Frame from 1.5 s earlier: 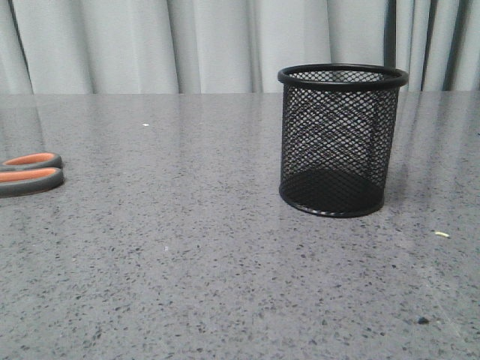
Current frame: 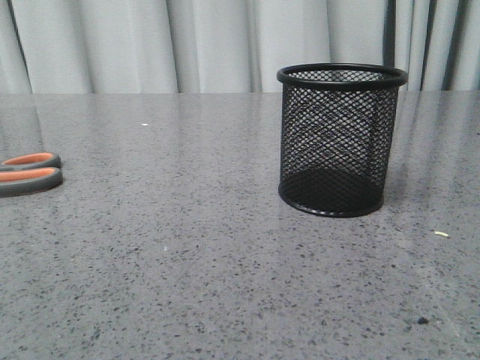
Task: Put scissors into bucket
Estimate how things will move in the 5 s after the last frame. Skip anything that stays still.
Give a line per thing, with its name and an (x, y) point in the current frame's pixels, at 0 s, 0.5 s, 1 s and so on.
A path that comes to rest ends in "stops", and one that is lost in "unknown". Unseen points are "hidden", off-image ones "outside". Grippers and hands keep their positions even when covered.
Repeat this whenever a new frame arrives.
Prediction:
grey and orange scissors: (19, 175) (19, 175) (19, 175) (19, 175) (16, 178) (23, 182) (32, 61) hidden hidden hidden (330, 6)

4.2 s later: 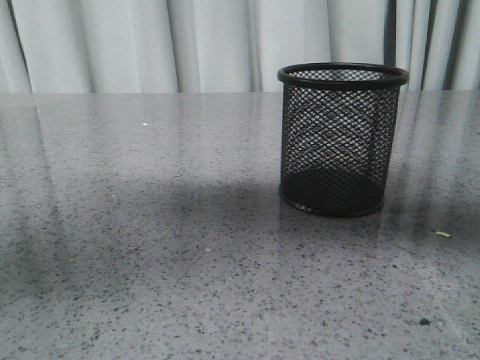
grey and orange scissors: hidden hidden (330, 6) (365, 14) (409, 55) (397, 68) stops

